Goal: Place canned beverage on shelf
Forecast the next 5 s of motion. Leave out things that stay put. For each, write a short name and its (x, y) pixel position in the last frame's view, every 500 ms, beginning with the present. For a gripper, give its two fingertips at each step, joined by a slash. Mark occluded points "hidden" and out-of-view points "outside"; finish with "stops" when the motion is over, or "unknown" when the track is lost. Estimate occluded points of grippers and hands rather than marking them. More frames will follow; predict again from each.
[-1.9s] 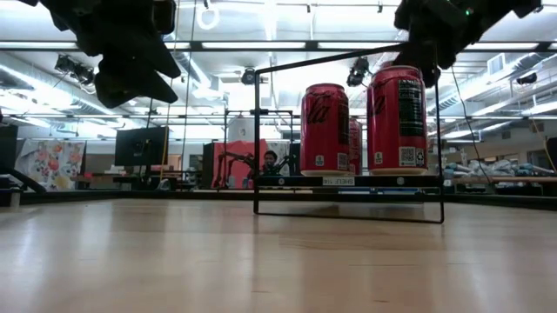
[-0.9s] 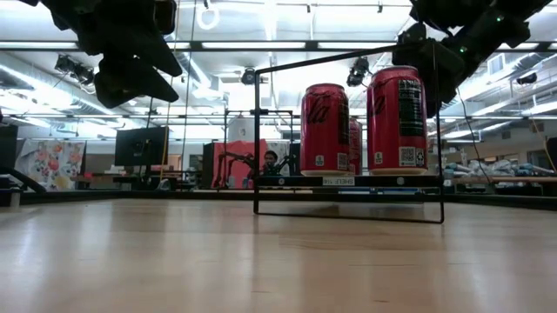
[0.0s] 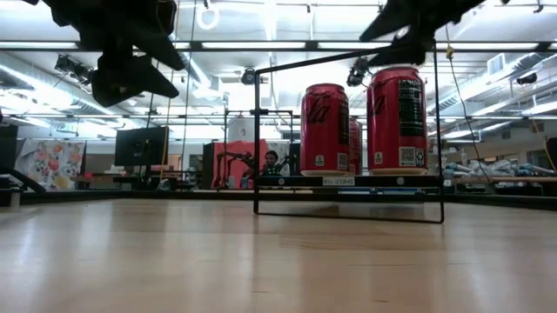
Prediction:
robot's left gripper: (177, 96)/(182, 71) (193, 40)/(196, 12) (194, 19)/outside (187, 6)/outside (187, 5)/outside outside (168, 2)/outside outside (179, 27)/(179, 27) (157, 53)/(157, 53) (153, 82)/(153, 82)
robot's right gripper: (359, 45)/(367, 69) (404, 14)/(408, 49) (447, 92)/(454, 111) (440, 143)/(447, 150) (426, 151)/(436, 154) (424, 111)/(434, 130) (413, 50)/(418, 87) (424, 40)/(423, 83) (433, 54)/(434, 94) (433, 66)/(434, 108) (433, 64)/(434, 108)

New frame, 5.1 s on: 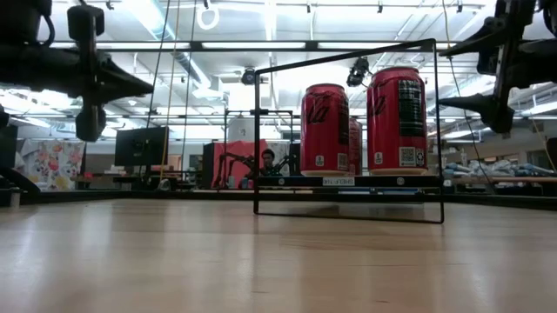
robot's left gripper: (153, 88)/(153, 88) (152, 96)/(152, 96) (154, 113)/(154, 113) (153, 120)/(153, 118) stops
robot's right gripper: (436, 61)/(435, 106) (436, 37)/(430, 84) (434, 43)/(429, 88) (444, 72)/(436, 109) (451, 80)/(439, 114) stops

